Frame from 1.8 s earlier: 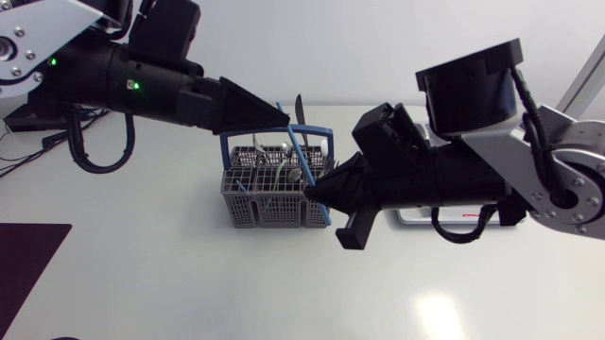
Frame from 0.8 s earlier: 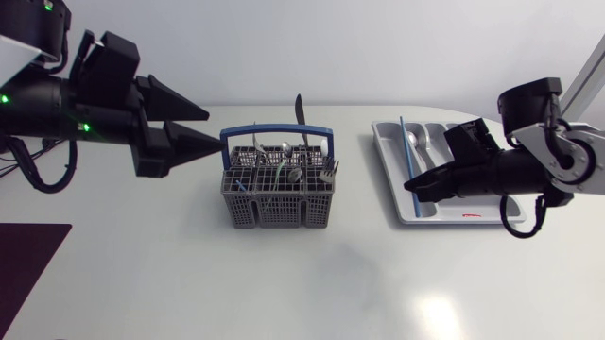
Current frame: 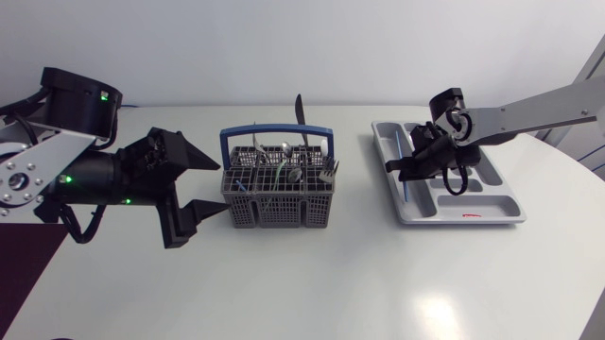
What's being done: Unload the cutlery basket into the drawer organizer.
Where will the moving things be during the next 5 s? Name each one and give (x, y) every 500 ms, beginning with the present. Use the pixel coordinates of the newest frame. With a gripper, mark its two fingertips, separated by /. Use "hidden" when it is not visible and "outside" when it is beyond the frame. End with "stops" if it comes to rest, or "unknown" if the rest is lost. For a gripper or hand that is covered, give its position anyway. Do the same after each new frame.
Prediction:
blue straw: (402, 165) (399, 178) (398, 181) (398, 181) (398, 181) (398, 181) (398, 181) hidden hidden hidden hidden
blue straw: (251, 195) (251, 195) (251, 195) (251, 195) (251, 195) (244, 188) (223, 154) (233, 165) (244, 177) (247, 182) (289, 162)
robot's left gripper: (221, 174)/(232, 221) (230, 173)/(242, 218) (241, 181)/(249, 211) (243, 180)/(249, 199) (246, 189)/(247, 193) (232, 175)/(233, 178) (203, 133)/(205, 137) (226, 147)/(227, 151) (224, 155)/(225, 159) (225, 156)/(226, 160) (188, 85)/(202, 109)
robot's right gripper: (401, 181)/(401, 181) (393, 178)/(417, 177) (369, 182)/(398, 175) (364, 185)/(393, 176) (361, 186)/(390, 176) (344, 178)/(374, 162) (307, 186)/(338, 154) (275, 206)/(304, 164) (255, 230)/(279, 189) (261, 206)/(265, 201) (282, 208)/(283, 206)

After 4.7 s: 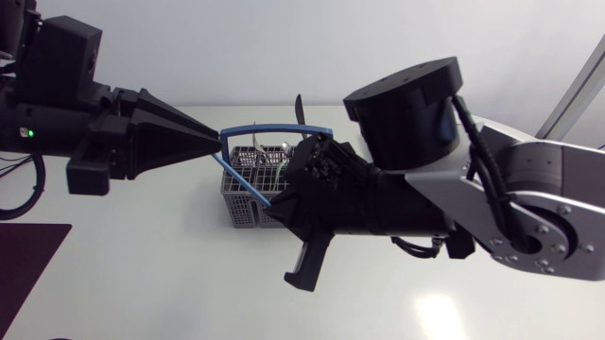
blue straw: (246, 183) (318, 147) (406, 139) (402, 161) (402, 174) (403, 180) stops
metal fork: hidden (322, 185) (322, 185) (322, 185) (322, 185) (322, 185) (322, 185) (322, 185) (322, 185) (321, 183) (319, 173)
robot's left gripper: (220, 147)/(224, 161) (171, 66)/(191, 89) (207, 116)/(236, 150) (210, 135)/(238, 171) (213, 142)/(240, 180) (245, 162)/(267, 204) (282, 178)/(299, 220) (294, 177)/(311, 216) (303, 178)/(320, 217) (306, 176)/(323, 214) (307, 174)/(324, 212)
robot's right gripper: (265, 212)/(265, 210) (332, 186)/(333, 184) (414, 171)/(415, 171) (404, 184)/(405, 183) (402, 184)/(407, 183) (384, 167)/(407, 157) (349, 188)/(367, 167) (333, 186)/(350, 165) (325, 178)/(336, 164) (322, 175)/(323, 173) (321, 163)/(321, 163)

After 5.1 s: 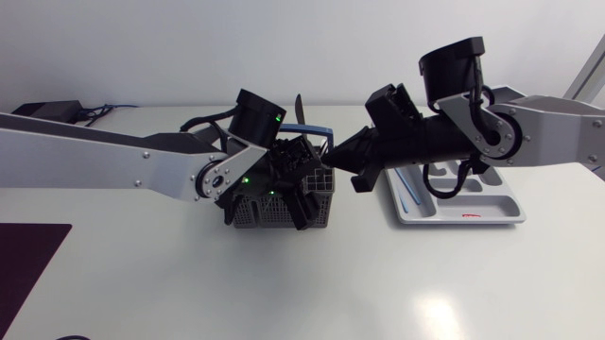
metal fork: (319, 171) (323, 159) (331, 144) (348, 139) (356, 147) (357, 155) (357, 155) (355, 152) (352, 148) (356, 160) (365, 179)
robot's left gripper: (307, 174)/(324, 212) (305, 172)/(322, 210) (303, 174)/(320, 211) (305, 156)/(324, 203) (309, 162)/(321, 208) (318, 188)/(320, 224) (325, 200)/(324, 219) (329, 216)/(328, 222) (319, 216)/(319, 220) (314, 229)/(313, 233) (313, 252)/(311, 256)
robot's right gripper: (321, 160)/(322, 160) (323, 149)/(323, 148) (331, 134)/(332, 133) (350, 128)/(350, 127) (366, 140)/(366, 140) (362, 148)/(362, 147) (361, 155)/(361, 154) (367, 154)/(368, 151) (409, 210)/(407, 148) (371, 222)/(378, 168) (358, 254)/(358, 188)

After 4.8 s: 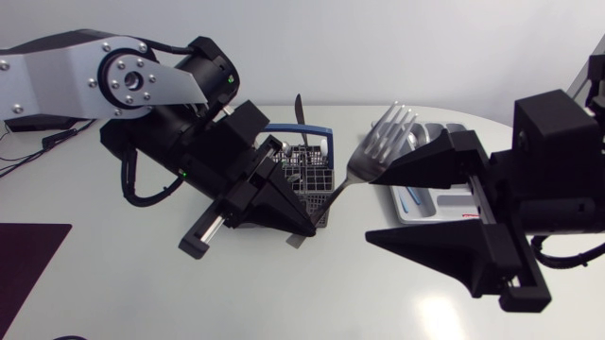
metal fork: (359, 170) (372, 192) (386, 214) (388, 233) (389, 246) (388, 245) (386, 238) (380, 225) (386, 200) (405, 166) (423, 134)
robot's left gripper: (312, 244)/(310, 248) (315, 269)/(313, 273) (315, 292)/(311, 297) (315, 305)/(311, 310) (309, 318)/(304, 323) (309, 325)/(305, 330) (311, 325)/(307, 330) (307, 291)/(303, 295) (311, 251)/(308, 254) (328, 208)/(325, 233) (311, 190)/(318, 215)
robot's right gripper: (360, 239)/(364, 179) (355, 268)/(349, 199) (356, 292)/(341, 220) (345, 290)/(330, 235) (337, 287)/(329, 260) (329, 284)/(327, 278) (329, 279)/(329, 278) (333, 292)/(333, 292) (366, 216)/(366, 216) (385, 187)/(385, 187) (418, 139)/(418, 139)

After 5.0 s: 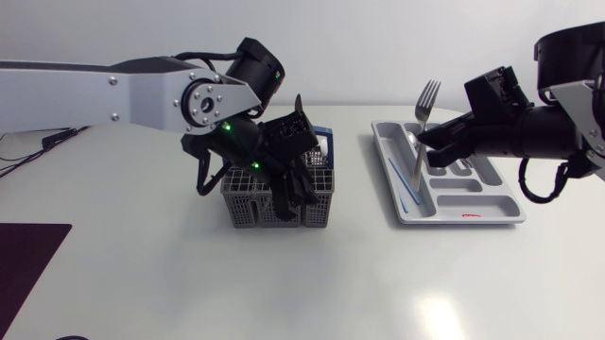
metal fork: (423, 134) (437, 139) (447, 139) (450, 136) (447, 143) (437, 153) stops
robot's left gripper: (311, 190)/(318, 215) (291, 181)/(301, 207) (279, 173)/(291, 199) (272, 169)/(285, 196) (267, 165)/(282, 196) (267, 164)/(282, 196) (257, 151)/(276, 186) (261, 150)/(284, 187) (270, 155)/(290, 188) (268, 153)/(284, 176) (271, 161)/(283, 177)
robot's right gripper: (418, 139)/(418, 139) (438, 125)/(438, 125) (450, 120)/(450, 120) (452, 133)/(452, 133) (445, 143)/(447, 143) (437, 145)/(448, 144) (396, 125)/(429, 117) (381, 161)/(413, 146) (384, 178)/(415, 159) (380, 184)/(411, 163) (382, 190)/(412, 169)

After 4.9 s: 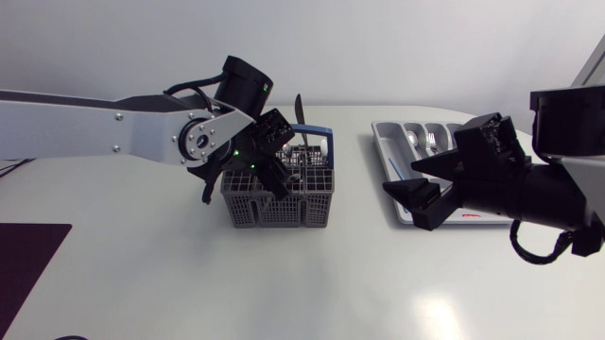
green plastic spoon: (275, 184) (275, 184) (275, 184) (275, 184) (275, 184) (275, 184) (275, 177) (276, 158) (291, 139) (316, 129) (324, 131)
robot's left gripper: (270, 160)/(283, 179) (276, 164)/(281, 172) (278, 144)/(284, 151) (270, 150)/(283, 166) (270, 159)/(283, 176) (280, 167)/(282, 171) (278, 153)/(280, 156) (272, 127)/(275, 130) (291, 112)/(294, 115) (308, 102)/(311, 105) (319, 118)/(322, 120)
robot's right gripper: (381, 188)/(411, 168) (382, 190)/(412, 169) (381, 194)/(411, 173) (380, 197)/(411, 175) (380, 199)/(411, 177) (380, 200)/(411, 177) (381, 202)/(412, 179) (383, 200)/(415, 176) (379, 190)/(415, 155) (319, 169)/(357, 139) (306, 148)/(336, 127)

